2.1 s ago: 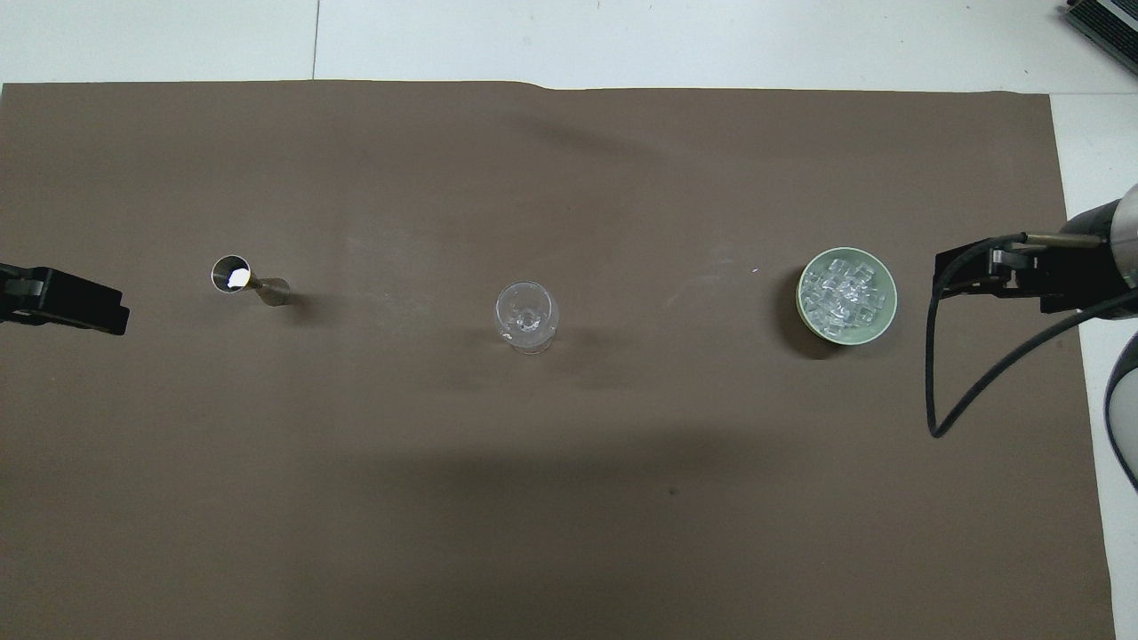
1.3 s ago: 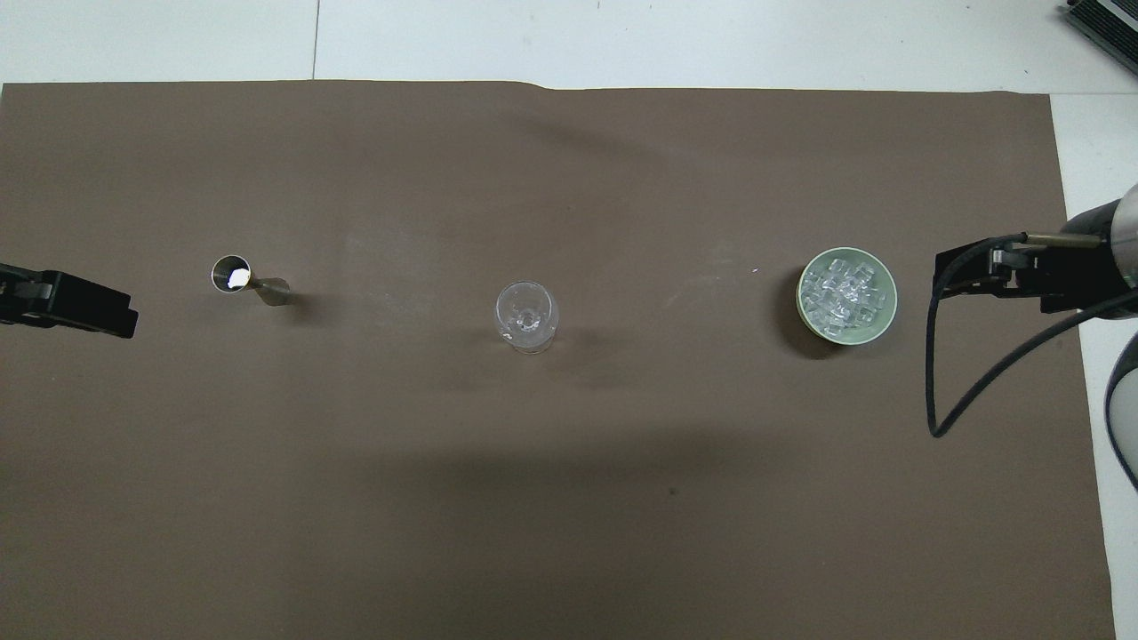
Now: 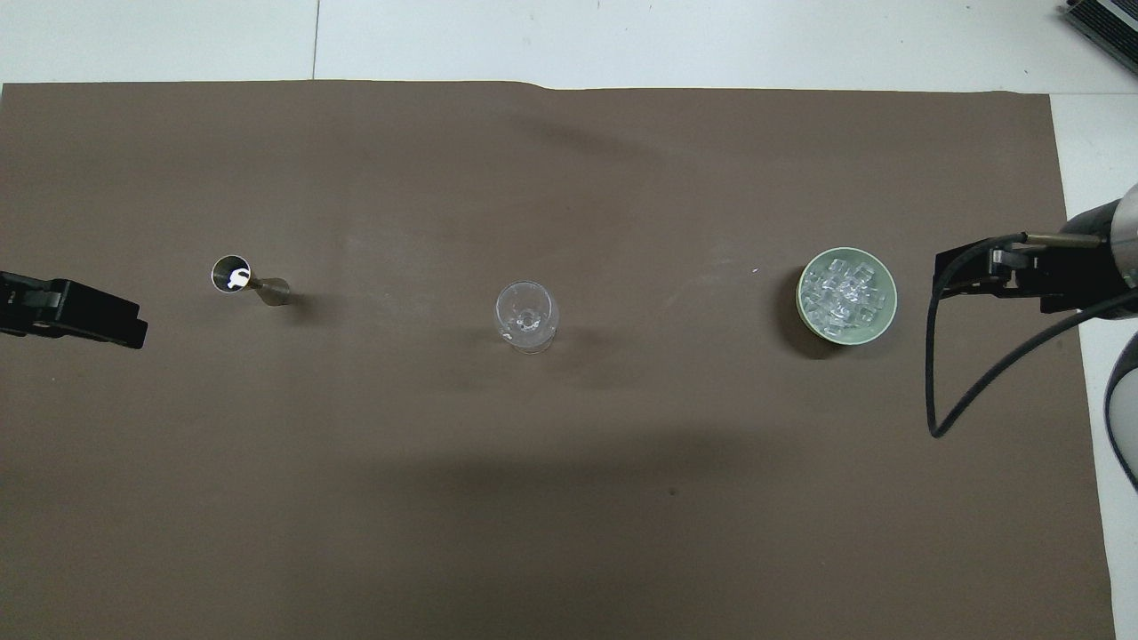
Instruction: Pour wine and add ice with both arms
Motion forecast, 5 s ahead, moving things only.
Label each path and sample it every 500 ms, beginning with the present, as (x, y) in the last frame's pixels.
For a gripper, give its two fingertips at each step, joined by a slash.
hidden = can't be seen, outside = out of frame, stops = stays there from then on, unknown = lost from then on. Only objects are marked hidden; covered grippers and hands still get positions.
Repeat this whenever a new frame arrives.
robot's left gripper: (137, 337)/(29, 327) (130, 336)/(23, 331) (149, 329)/(44, 351) (154, 326)/(58, 360) (172, 304)/(87, 354) (132, 294)/(67, 365) (131, 270)/(93, 352) (101, 253)/(86, 332) (100, 246)/(90, 323) (100, 242)/(94, 319) (135, 270)/(127, 340)

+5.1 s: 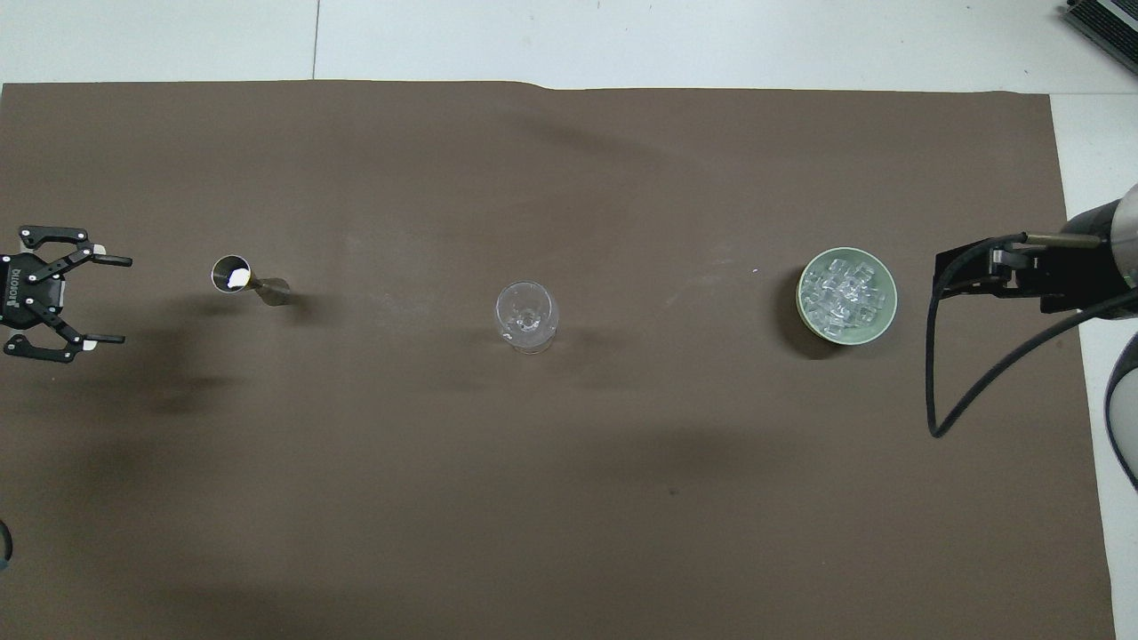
robot's left gripper: (152, 271)/(146, 340) (190, 256)/(189, 322) (233, 243)/(237, 305) (254, 239)/(257, 301) (257, 245)/(260, 306) (260, 250)/(262, 305) (256, 256)/(258, 304) (260, 260)/(261, 300) (264, 273)/(265, 288) (265, 274)/(266, 288) (242, 268)/(243, 283)

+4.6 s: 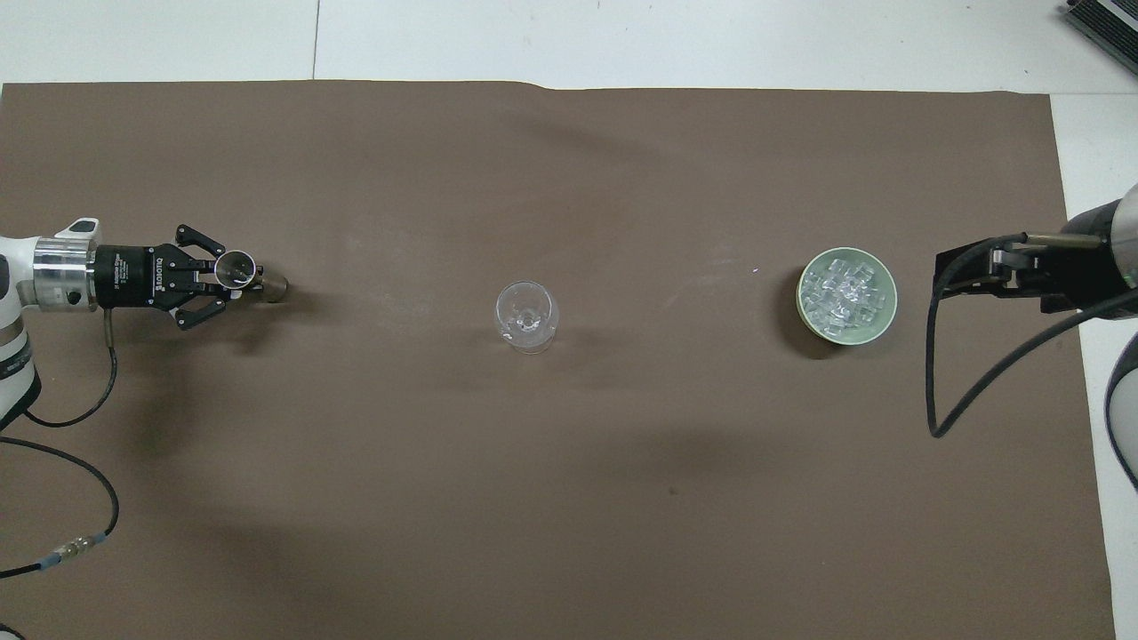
metal jigger: (249, 276) (232, 270) (237, 259) (277, 241) (344, 223) (382, 229) (391, 233) (418, 244) (446, 265) (456, 278) (478, 297)
robot's left gripper: (264, 275)/(264, 289) (237, 265)/(238, 280) (261, 250)/(261, 266) (295, 241)/(294, 257) (354, 225)/(353, 242) (393, 231)/(392, 247) (415, 237)/(414, 254) (439, 249)/(437, 266) (452, 270)/(449, 287) (461, 285)/(458, 302) (475, 298)/(471, 314)

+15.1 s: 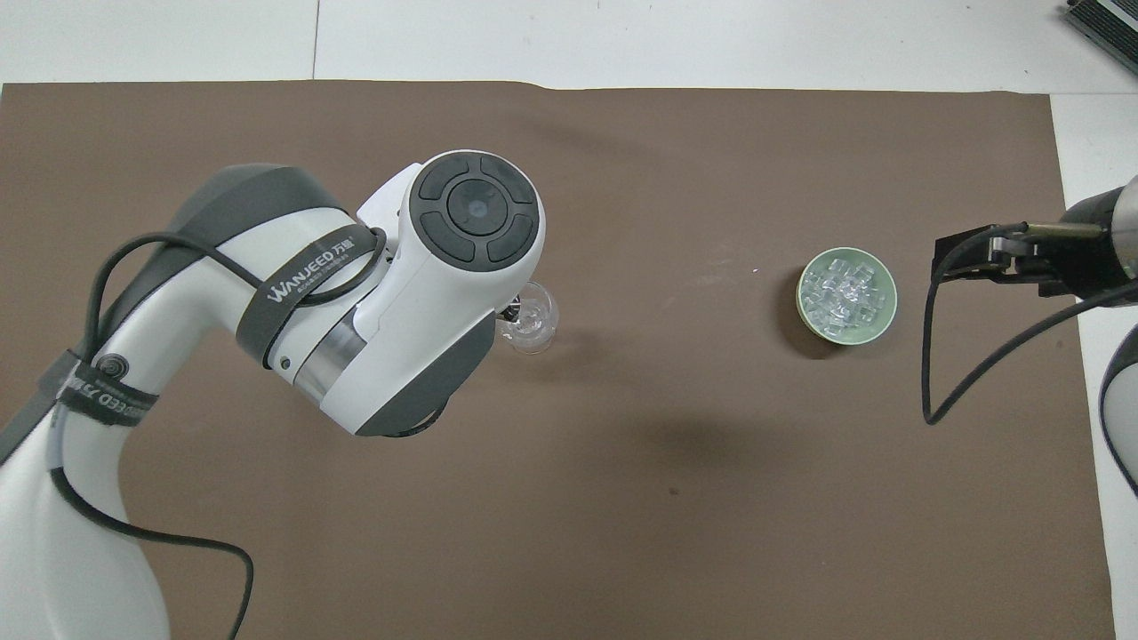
metal jigger: (496, 308) (498, 306) (498, 306) (497, 303) (510, 309) (486, 277) (429, 272) (375, 264) (287, 292) (272, 313) (244, 338)
robot's left gripper: (459, 297)/(458, 314) (459, 294)/(459, 312) (453, 288)/(454, 306) (453, 288)/(454, 305) (469, 289)/(469, 307) (456, 274)/(454, 292) (408, 267)/(402, 284) (343, 258)/(335, 276) (289, 288)/(280, 305) (272, 316)/(263, 332) (260, 331)/(252, 346)
robot's right gripper: (1041, 284)/(939, 272) (1040, 284)/(938, 273) (1037, 286)/(936, 275) (1044, 285)/(943, 275) (1051, 282)/(950, 273) (1050, 282)/(949, 273) (1008, 267)/(920, 259) (940, 274)/(867, 268) (902, 283)/(836, 277) (888, 287)/(825, 283) (873, 292)/(830, 291)

